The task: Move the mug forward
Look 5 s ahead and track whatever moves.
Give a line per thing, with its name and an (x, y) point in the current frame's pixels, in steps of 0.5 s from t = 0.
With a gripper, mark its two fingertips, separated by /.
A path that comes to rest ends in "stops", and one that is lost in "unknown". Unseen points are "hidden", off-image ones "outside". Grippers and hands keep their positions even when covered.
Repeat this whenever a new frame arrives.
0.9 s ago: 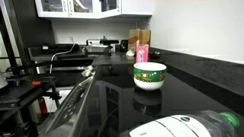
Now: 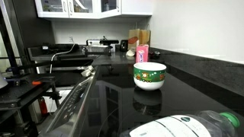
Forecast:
green and white Christmas mug: (149, 76) (149, 76) (149, 76) (149, 76) (149, 76) (149, 76) (149, 76) (149, 76) (153, 75) (152, 72) (141, 63)
gripper: outside/(106, 2) (107, 10)/(123, 14) (116, 31)/(134, 32) (120, 44)/(140, 45) (120, 55)/(141, 57) (122, 63)/(143, 66) (128, 67)/(148, 70) (131, 73)/(143, 75) (137, 74)/(140, 74) (137, 72)/(139, 72) (129, 63)/(131, 63)

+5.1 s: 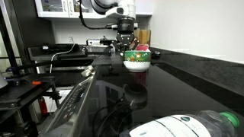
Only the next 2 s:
green and white Christmas mug: (137, 61) (126, 62) (119, 67) (118, 69) (117, 71)
gripper: (125, 61)/(127, 61) (114, 62)/(116, 62) (108, 67)/(110, 67) (105, 70)/(107, 70) (102, 63)/(114, 62)

